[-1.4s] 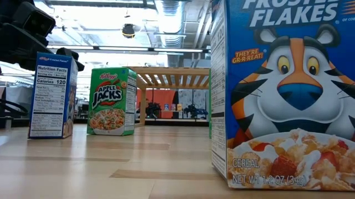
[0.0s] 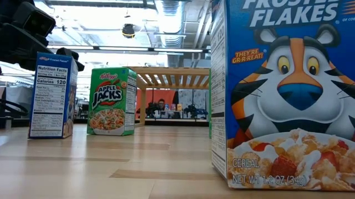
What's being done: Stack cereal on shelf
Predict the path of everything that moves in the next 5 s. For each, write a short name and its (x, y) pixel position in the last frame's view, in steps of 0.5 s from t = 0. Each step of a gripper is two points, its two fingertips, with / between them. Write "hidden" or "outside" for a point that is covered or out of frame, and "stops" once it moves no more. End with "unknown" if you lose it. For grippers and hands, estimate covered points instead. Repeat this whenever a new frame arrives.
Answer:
robot's right gripper: (280, 89)/(273, 98) (280, 90)/(273, 97) (279, 90)/(272, 98) (278, 90)/(272, 98) (278, 90)/(272, 98) (279, 91)/(272, 98) (278, 89)/(272, 97) (271, 62)/(267, 75) (282, 28)/(280, 45) (296, 22)/(300, 39) (310, 33)/(321, 46)

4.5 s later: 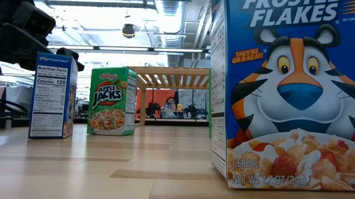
robot's right gripper: (296, 22)/(300, 39) (310, 33)/(321, 46) (312, 33)/(326, 46) (320, 36)/(338, 47) (322, 31)/(339, 40) (331, 38)/(350, 43) (343, 48)/outside (354, 58)/outside (353, 62)/outside (354, 71)/outside (354, 88)/outside

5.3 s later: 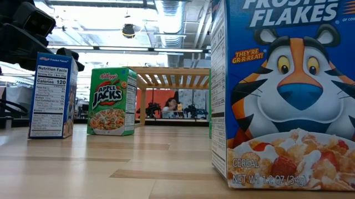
robot's right gripper: outside outside outside (322, 39)/(330, 43) (280, 32)/(285, 36) (248, 38)/(248, 40) (238, 49)/(235, 50) (236, 51)/(232, 52) (236, 53)/(232, 53) (234, 58)/(230, 58) (235, 58)/(230, 58)

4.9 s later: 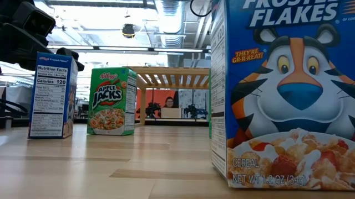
robot's right gripper: (235, 58)/(230, 58) (234, 58)/(229, 58) (235, 54)/(229, 54) (231, 40)/(227, 39) (231, 25)/(232, 31) (230, 12)/(234, 21) (223, 20)/(226, 30) (241, 44)/(241, 47) (233, 64)/(235, 68) (231, 65)/(232, 75) (229, 80)/(233, 91)

